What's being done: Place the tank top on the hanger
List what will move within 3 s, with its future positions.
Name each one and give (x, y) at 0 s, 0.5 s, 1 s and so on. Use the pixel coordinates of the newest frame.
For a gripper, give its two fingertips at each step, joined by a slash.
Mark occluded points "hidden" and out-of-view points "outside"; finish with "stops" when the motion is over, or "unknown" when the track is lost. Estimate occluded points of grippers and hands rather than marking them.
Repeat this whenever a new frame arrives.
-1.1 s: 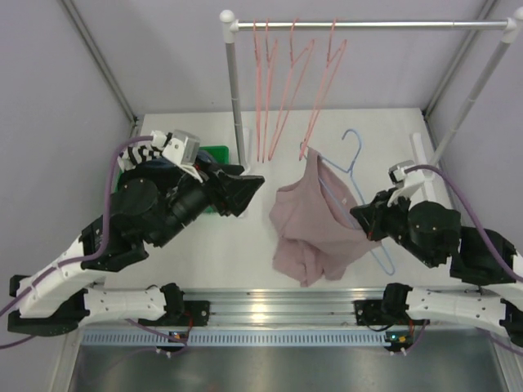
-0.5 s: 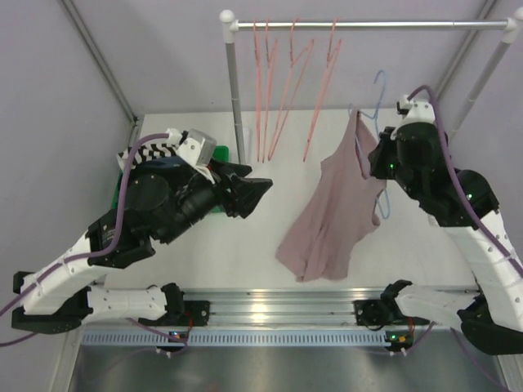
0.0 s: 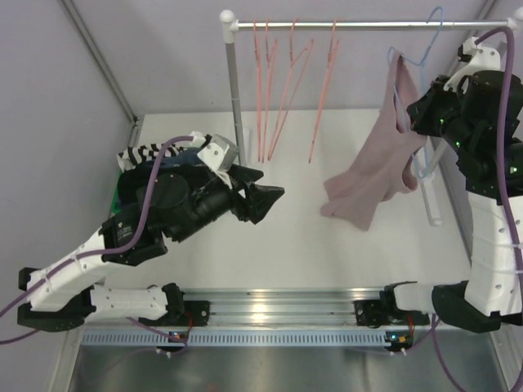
mauve tank top: (381, 155) (398, 150) (406, 152) (406, 157) (407, 158) (410, 154) (410, 151)
blue wire hanger: (415, 102) (442, 89) (453, 88) (454, 94) (458, 96) (460, 94) (458, 90)
robot's left gripper: (263, 173)/(283, 188) (284, 177)/(303, 193) (277, 173)/(295, 186) (277, 176)/(294, 188) (276, 177)/(293, 189) (275, 178)/(292, 190) (264, 184)/(281, 195)
robot's right gripper: (410, 107)/(411, 107) (436, 98)/(436, 98) (449, 95)/(449, 95) (447, 102)/(447, 103) (443, 99)/(463, 105) (441, 98)/(472, 107) (377, 156)/(403, 157)

